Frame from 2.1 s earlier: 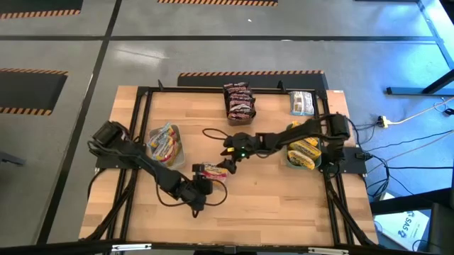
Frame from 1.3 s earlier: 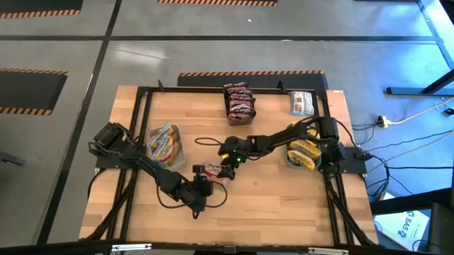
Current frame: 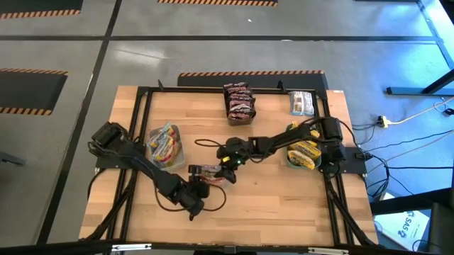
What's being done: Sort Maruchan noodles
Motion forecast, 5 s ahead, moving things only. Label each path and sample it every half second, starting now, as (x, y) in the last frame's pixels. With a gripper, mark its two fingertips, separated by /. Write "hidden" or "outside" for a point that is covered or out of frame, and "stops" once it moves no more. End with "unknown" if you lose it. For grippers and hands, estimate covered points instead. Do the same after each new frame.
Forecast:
light blue and pink noodle packet: (211, 174) (217, 177) (217, 181) (217, 180) (217, 177) (210, 172) (194, 163) (178, 155) (178, 154) (182, 154) (186, 151)
gray plastic bin holding noodle packets: (166, 147) (166, 147) (166, 147) (166, 147) (166, 147) (166, 147) (166, 147) (166, 147) (173, 148) (178, 148) (181, 147)
robot's left gripper: (206, 183)/(206, 188) (204, 180)/(204, 185) (212, 179)/(213, 186) (216, 174)/(218, 188) (217, 176)/(218, 185) (202, 172)/(203, 178) (173, 152)/(176, 157) (171, 150)/(175, 154) (176, 153)/(179, 158) (182, 152)/(184, 157) (186, 150)/(189, 154)
robot's right gripper: (214, 177)/(214, 174) (221, 180)/(221, 175) (223, 185)/(223, 180) (220, 186)/(220, 180) (218, 184)/(218, 178) (227, 178)/(228, 167) (228, 173)/(230, 162) (224, 177)/(226, 166) (217, 179)/(218, 168) (206, 176)/(206, 166) (191, 170)/(190, 160)

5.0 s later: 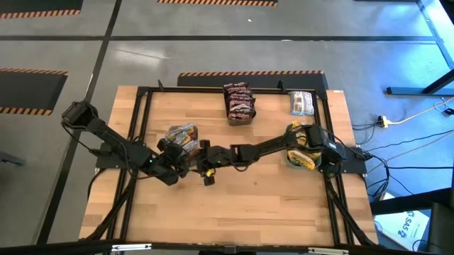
gray plastic bin holding noodle packets: (181, 147) (182, 147) (187, 146) (189, 146) (191, 146) (192, 147) (194, 148) stops
robot's left gripper: (186, 150)/(189, 154) (186, 150)/(190, 154) (186, 145)/(188, 151) (187, 143)/(189, 148) (186, 137)/(189, 146) (188, 139)/(191, 149) (189, 137)/(192, 147) (188, 135)/(192, 145) (190, 135)/(194, 146) stops
robot's right gripper: (191, 170)/(190, 160) (192, 175)/(190, 165) (192, 172)/(191, 169) (193, 173)/(193, 172) (193, 173)/(193, 173) (194, 174)/(193, 173) (194, 174)/(193, 173) (194, 173)/(193, 172) (194, 173)/(193, 173) (193, 173)/(193, 171) (201, 172)/(200, 162)

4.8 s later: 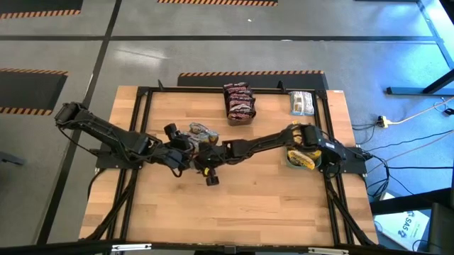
light blue and pink noodle packet: (302, 103) (302, 103) (302, 103) (302, 103) (302, 103) (302, 103) (302, 103) (302, 103) (302, 103) (294, 113) (286, 122)
robot's left gripper: (191, 137)/(195, 148) (194, 139)/(198, 150) (209, 146)/(212, 158) (222, 153)/(225, 165) stops
robot's right gripper: (197, 173)/(195, 166) (219, 170)/(219, 161) (246, 167)/(247, 158) (276, 147)/(280, 139) (286, 127)/(292, 122) (288, 106)/(294, 102) (296, 101)/(303, 98) (300, 95)/(300, 95) (298, 97)/(298, 97) (283, 104)/(283, 104) (272, 115)/(273, 115)

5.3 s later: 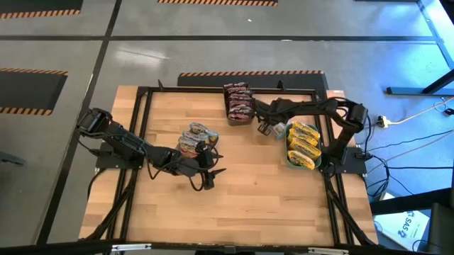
light blue and pink noodle packet: (281, 128) (275, 136) (273, 140) (263, 148) (254, 155) (255, 156) (256, 156) (253, 160) (251, 165) stops
robot's left gripper: (223, 157)/(226, 168) (224, 161)/(226, 173) (224, 165)/(225, 177) (224, 165)/(225, 177) (224, 165)/(225, 177) (231, 162)/(233, 174) (245, 155)/(248, 166) (240, 159)/(242, 170) (240, 152)/(242, 163) (241, 165)/(241, 177) (244, 172)/(242, 184)
robot's right gripper: (271, 121)/(271, 120) (265, 130)/(265, 129) (263, 135)/(263, 134) (267, 135)/(268, 135) (251, 158)/(252, 157) (263, 162)/(263, 161) (262, 160)/(263, 158) (254, 171)/(256, 163) (250, 179)/(249, 169) (259, 170)/(261, 160) (255, 152)/(259, 143)

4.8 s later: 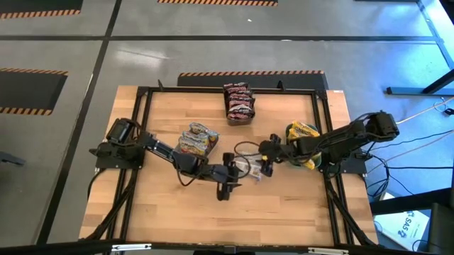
light blue and pink noodle packet: (249, 165) (250, 166) (250, 165) (250, 164) (248, 159) (249, 168) (247, 174) (240, 191) (240, 191) (240, 191) (239, 188)
robot's left gripper: (243, 172)/(242, 183) (244, 172)/(242, 183) (245, 169)/(241, 179) (245, 166)/(242, 176) (242, 149)/(240, 157) (244, 158)/(243, 167) (247, 156)/(246, 167) (234, 184)/(232, 196) (230, 198)/(227, 209) (231, 189)/(230, 200) (231, 185)/(230, 196)
robot's right gripper: (256, 161)/(259, 152) (256, 148)/(261, 140) (254, 152)/(258, 144) (254, 154)/(258, 147) (253, 162)/(257, 155) (250, 169)/(251, 162) (248, 167)/(250, 160) (250, 177)/(250, 169) (243, 179)/(245, 171) (239, 193)/(241, 184) (236, 191)/(237, 185)

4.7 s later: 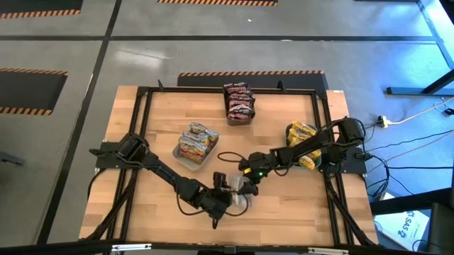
light blue and pink noodle packet: (240, 191) (239, 185) (233, 171) (228, 160) (228, 160) (228, 162) (225, 175) (209, 175) (201, 171) (202, 174) (201, 175)
robot's left gripper: (231, 187)/(230, 198) (228, 183)/(227, 194) (226, 181)/(226, 190) (224, 167)/(226, 173) (226, 161)/(227, 166) (228, 163)/(228, 166) (223, 177)/(224, 180) (202, 172)/(204, 178) (189, 164)/(191, 170) (195, 171)/(196, 177) (198, 173)/(198, 179)
robot's right gripper: (237, 195)/(238, 186) (235, 190)/(235, 186) (229, 167)/(229, 165) (223, 159)/(222, 157) (223, 160)/(223, 158) (223, 161)/(222, 158) (229, 150)/(225, 146) (231, 153)/(226, 146) (224, 166)/(221, 152) (214, 179)/(211, 165) (205, 181)/(203, 167)

